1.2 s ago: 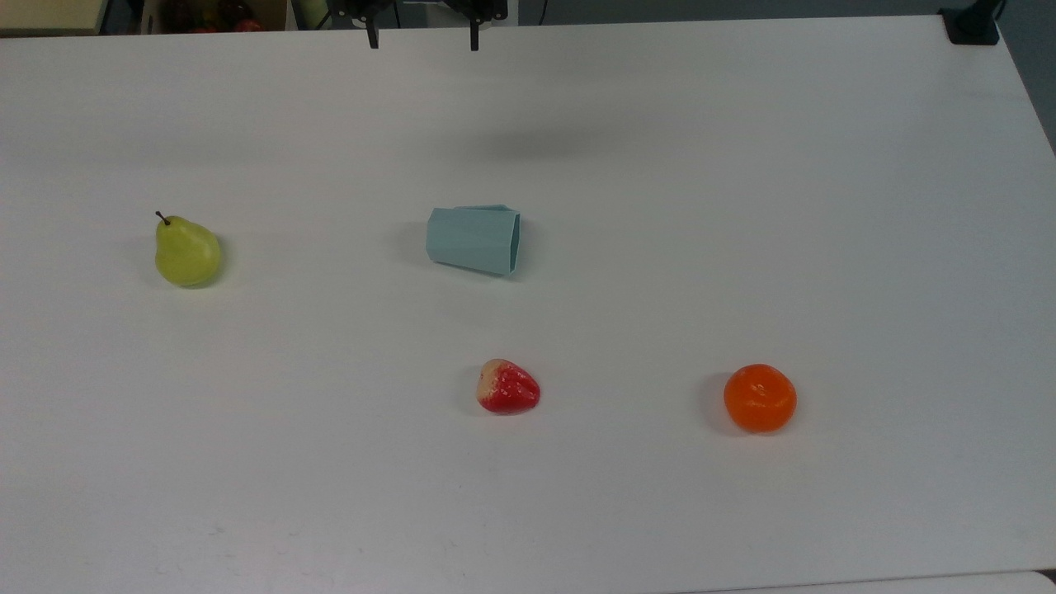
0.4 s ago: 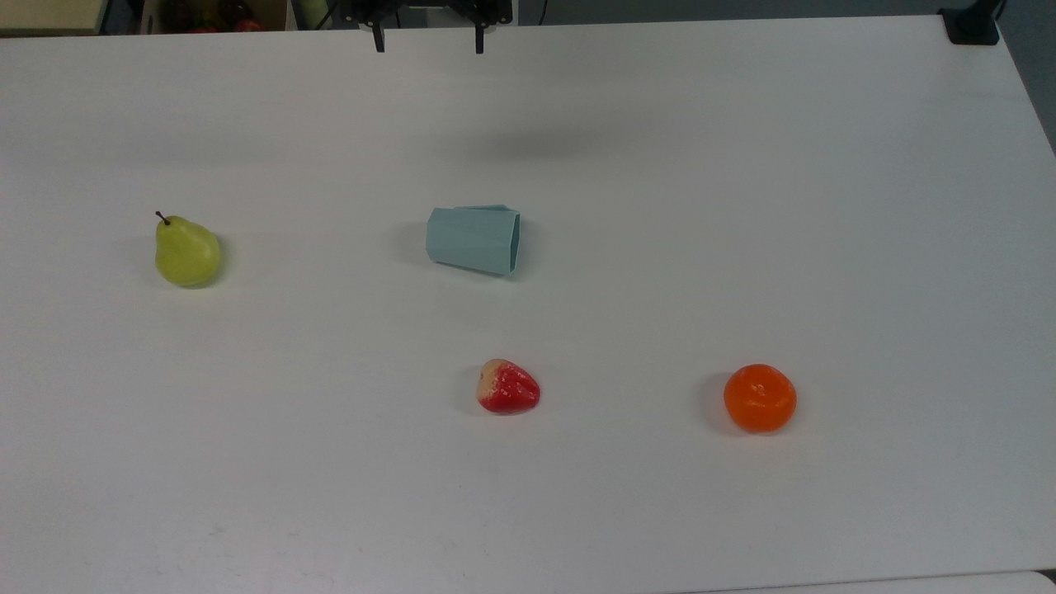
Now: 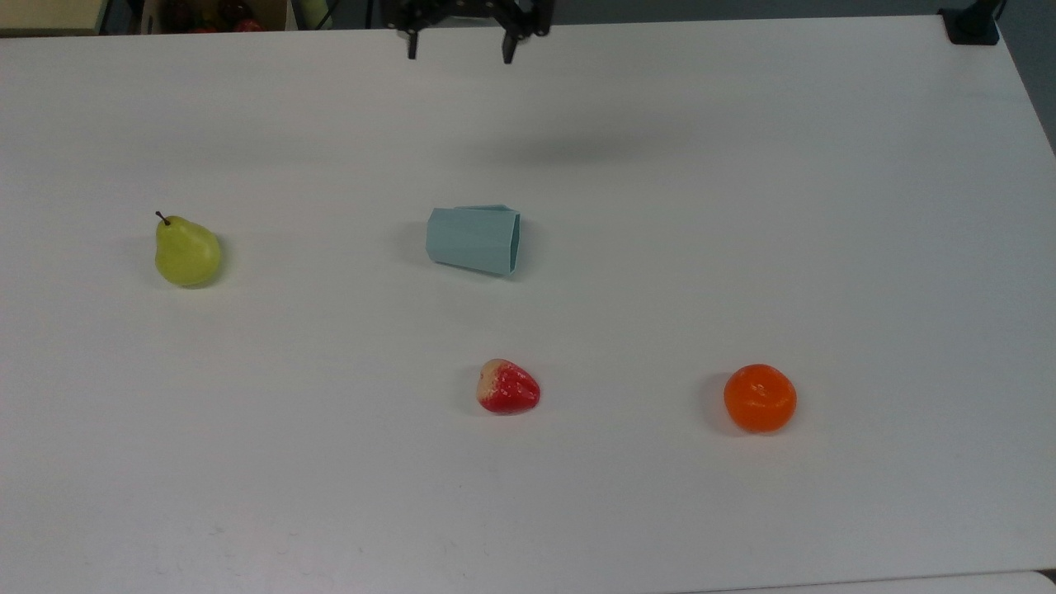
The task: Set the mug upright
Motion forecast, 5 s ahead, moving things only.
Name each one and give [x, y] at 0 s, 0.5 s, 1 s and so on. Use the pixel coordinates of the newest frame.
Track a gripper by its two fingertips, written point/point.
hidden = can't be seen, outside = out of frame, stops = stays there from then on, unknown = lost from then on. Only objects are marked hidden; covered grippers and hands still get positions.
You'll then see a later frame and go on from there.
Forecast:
teal faceted mug: [474, 241] [474, 241] [474, 241] [474, 241] [474, 240] [470, 233] [466, 219] [499, 211] [545, 229] [563, 238] [564, 238]
gripper: [413, 50]/[499, 55] [475, 111]/[542, 126] [496, 170]/[545, 194] [487, 204]/[525, 234] [466, 216]/[490, 235] [462, 217]/[471, 224] [456, 204]/[461, 208] [457, 176]/[463, 179] [523, 225]/[530, 225] [532, 248]/[540, 245] [500, 240]/[556, 226]

